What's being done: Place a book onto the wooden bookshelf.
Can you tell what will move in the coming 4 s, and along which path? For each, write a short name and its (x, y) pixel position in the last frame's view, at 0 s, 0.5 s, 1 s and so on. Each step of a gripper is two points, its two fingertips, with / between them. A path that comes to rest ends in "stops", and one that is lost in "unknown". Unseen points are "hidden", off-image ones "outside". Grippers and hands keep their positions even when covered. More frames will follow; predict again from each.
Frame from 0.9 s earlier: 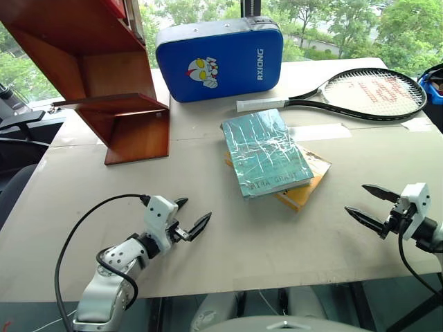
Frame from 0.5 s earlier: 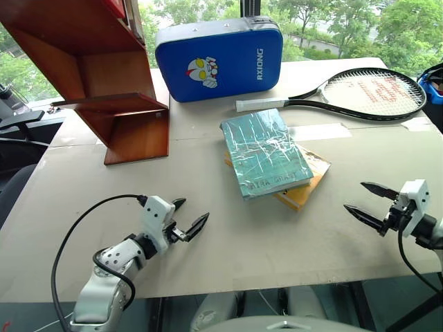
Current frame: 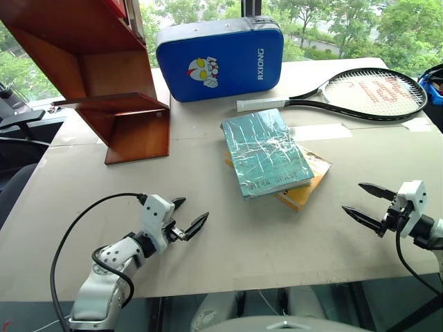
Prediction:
teal plastic-wrapped book: (265, 153) (265, 153) (263, 152) (258, 145) (271, 49) (193, 45) (120, 72) (87, 86) (83, 89)
left gripper: (186, 198)/(209, 212) (215, 188)/(228, 192) (256, 177)/(253, 182) (258, 177)/(252, 183) (228, 83)/(235, 89) (144, 52)/(148, 62) (76, 74)/(78, 85) (41, 87)/(43, 102) (32, 82)/(43, 113)
right gripper: (358, 184)/(341, 206) (354, 180)/(340, 209) (352, 184)/(338, 216) (357, 174)/(342, 206) (351, 128)/(339, 157) (343, 97)/(333, 121) (337, 89)/(326, 113) stops

